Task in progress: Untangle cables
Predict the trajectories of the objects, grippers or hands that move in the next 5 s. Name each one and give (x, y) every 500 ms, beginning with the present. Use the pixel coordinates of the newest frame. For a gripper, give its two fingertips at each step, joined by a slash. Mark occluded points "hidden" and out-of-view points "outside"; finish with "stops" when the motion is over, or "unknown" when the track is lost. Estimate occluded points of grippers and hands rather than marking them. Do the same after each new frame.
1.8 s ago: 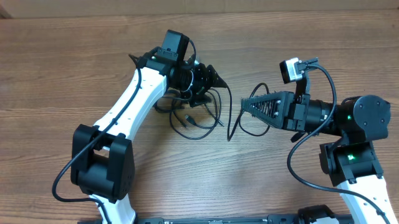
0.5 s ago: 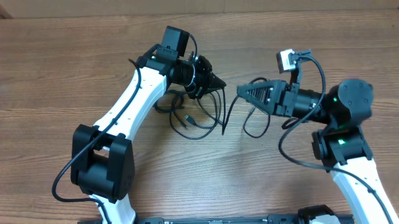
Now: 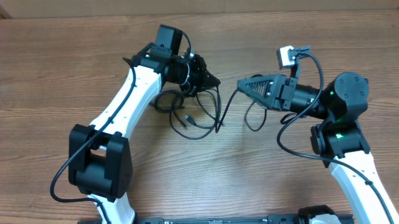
long black cable: (231, 106) (236, 105) (215, 140) (205, 162) (212, 165) (218, 167) (221, 165) (228, 160) (236, 156) (243, 139) (256, 114)
coiled black USB cable: (188, 111) (188, 111) (188, 111) (188, 111) (188, 111) (188, 111) (188, 111) (188, 111) (188, 111) (188, 107) (190, 103)
robot's left gripper: (219, 82)/(219, 82) (188, 87)/(188, 87) (180, 93)/(181, 93) (188, 96)/(188, 96) (208, 103)/(209, 103) (214, 103)/(214, 103) (214, 102)/(215, 102) (207, 109)/(222, 93) (200, 102)/(220, 86) (166, 106)/(186, 88) (152, 113)/(177, 97)
robot's right gripper: (240, 83)/(240, 84) (270, 71)/(269, 79) (272, 88)/(279, 100) (251, 97)/(261, 105) (214, 116)/(231, 113) (205, 123)/(215, 119) (207, 124)/(210, 123) (210, 113)/(210, 113) (243, 100)/(243, 100) (253, 81)/(253, 81) (282, 46)/(282, 46)

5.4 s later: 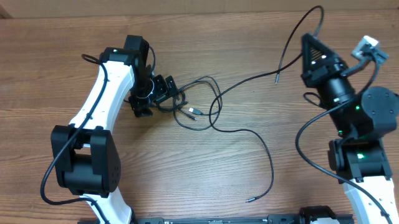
long black cable: (262, 100) (282, 99) (303, 98) (317, 97) (323, 96) (328, 96) (327, 106) (325, 119) (321, 121) stops
robot's right gripper: (310, 37)/(310, 37) (358, 51)/(358, 51) (387, 42)/(387, 42) outside outside outside outside outside (397, 97)/outside (351, 78)/(366, 99) (318, 84)/(335, 100)

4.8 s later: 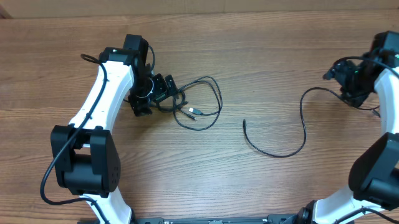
long black cable: (318, 120) (318, 120) (318, 120) (318, 120) (318, 120) (318, 120) (320, 121) (332, 110) (357, 79) (368, 55) (367, 48)
robot's right gripper: (324, 79)/(342, 96) (308, 84)/(325, 98) (305, 73)/(329, 90) (303, 76)/(323, 91) (303, 84)/(320, 96) (305, 89)/(314, 96) (310, 93)/(312, 95) (322, 86)/(322, 86) (394, 25)/(394, 25) outside outside

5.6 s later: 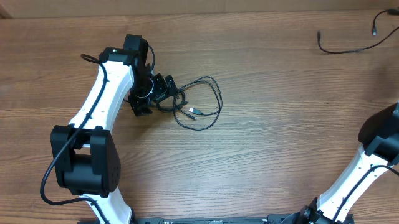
long black cable: (365, 40) (367, 41) (368, 42) (369, 43) (368, 59) (368, 68) stops
robot's right gripper: outside outside (381, 25)/(398, 48) outside (380, 68)/outside (354, 91)/(373, 116) (345, 92)/(362, 113) (335, 76)/(354, 91) (329, 83)/(346, 93) (330, 87)/(343, 95) (335, 88)/(337, 89)

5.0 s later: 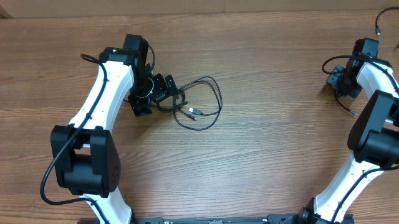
long black cable: (367, 68) (358, 62) (355, 45) (350, 35) (343, 38) (336, 41) (334, 42) stops
robot's right gripper: (335, 88)/(337, 89) (325, 70)/(325, 70) (343, 3)/(343, 3) outside (326, 20)/(336, 34) (363, 48)/(376, 70) (350, 57)/(364, 79) (351, 58)/(361, 75) (351, 60)/(355, 68) (348, 61)/(355, 74) (350, 65)/(350, 65)

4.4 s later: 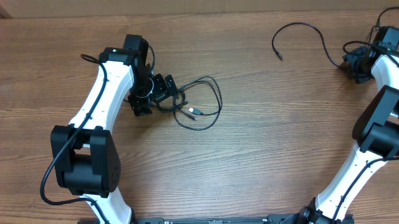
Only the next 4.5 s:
long black cable: (334, 42) (333, 41) (331, 34) stops
robot's left gripper: (153, 112)/(178, 97) (153, 112)/(178, 97) (153, 112)/(178, 97) (153, 112)/(178, 97) (153, 112)/(178, 97) (153, 112)/(178, 97) (153, 112)/(178, 97) (153, 112)/(178, 97) (159, 115)/(183, 99) (164, 114)/(186, 98)
robot's right gripper: (348, 61)/(356, 74) (349, 65)/(351, 69) (345, 52)/(345, 52) (341, 33)/(343, 43) (342, 40)/(345, 64) (371, 40)/(379, 67) (347, 48)/(362, 72) (272, 68)/(295, 79) (220, 84)/(244, 84) (220, 84)/(246, 86)

